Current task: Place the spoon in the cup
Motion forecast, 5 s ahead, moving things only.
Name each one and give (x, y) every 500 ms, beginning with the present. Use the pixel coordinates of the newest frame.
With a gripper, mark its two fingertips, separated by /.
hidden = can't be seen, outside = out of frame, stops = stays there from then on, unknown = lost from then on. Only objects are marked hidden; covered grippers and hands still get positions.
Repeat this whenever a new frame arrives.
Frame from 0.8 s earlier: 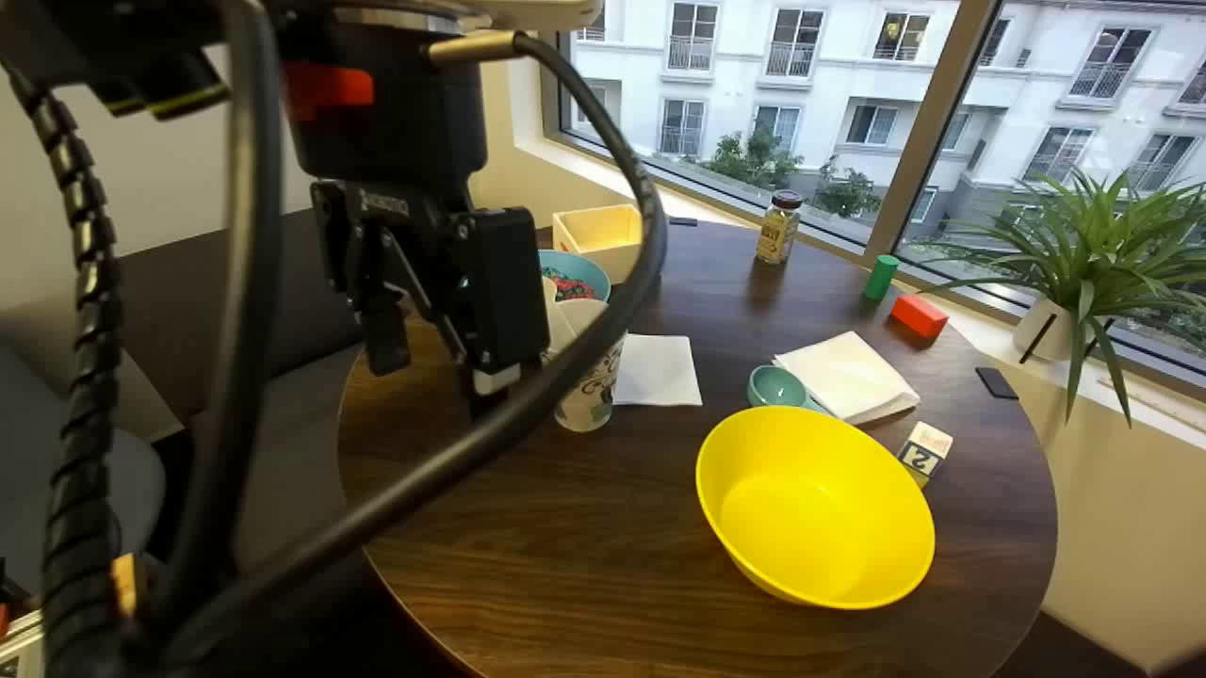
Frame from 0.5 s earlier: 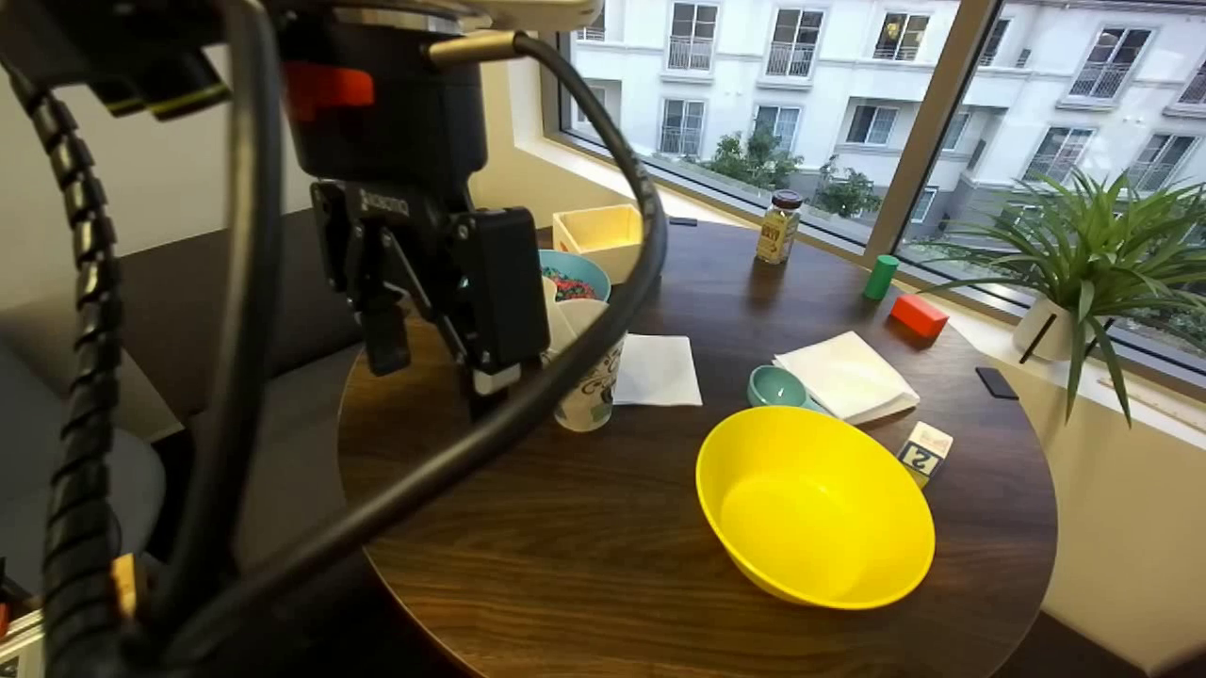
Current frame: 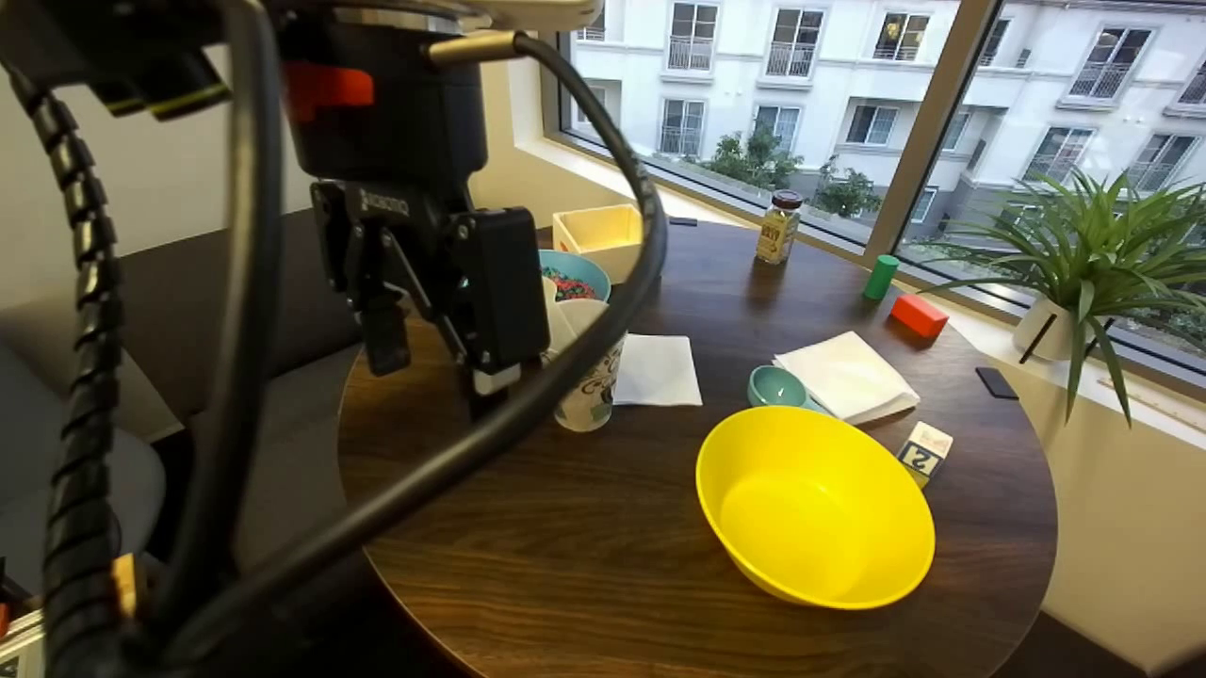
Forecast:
cream plastic spoon: (565, 331) (565, 331) (565, 331) (565, 331) (565, 331) (565, 331) (565, 331) (564, 327) (563, 322) (561, 316) (565, 300)
gripper: (492, 430)/(398, 376) (517, 362)/(464, 301) (517, 348)/(510, 283) (523, 348)/(547, 285) (547, 354)/(577, 295) (563, 354)/(593, 297) (562, 343)/(594, 288) (561, 344)/(591, 297) (569, 340)/(586, 313) (578, 331)/(583, 323) (585, 315)/(590, 307)

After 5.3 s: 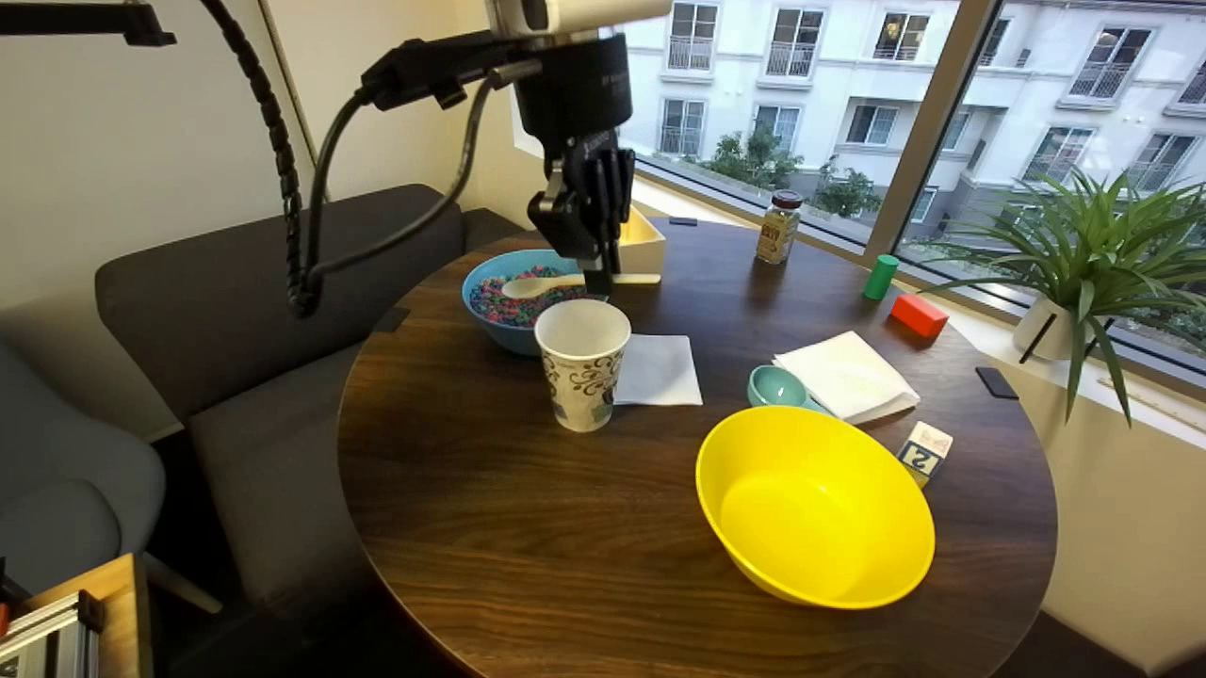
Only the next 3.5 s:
cream plastic spoon: (577, 283) (597, 284) (617, 290) (617, 310) (603, 339) stops
gripper: (605, 293)/(610, 286) (628, 284)/(634, 279) (641, 292)/(646, 287) (649, 297)/(654, 292) (635, 302)/(650, 287) (622, 276)/(653, 247) (598, 248)/(623, 213) (588, 233)/(610, 187)

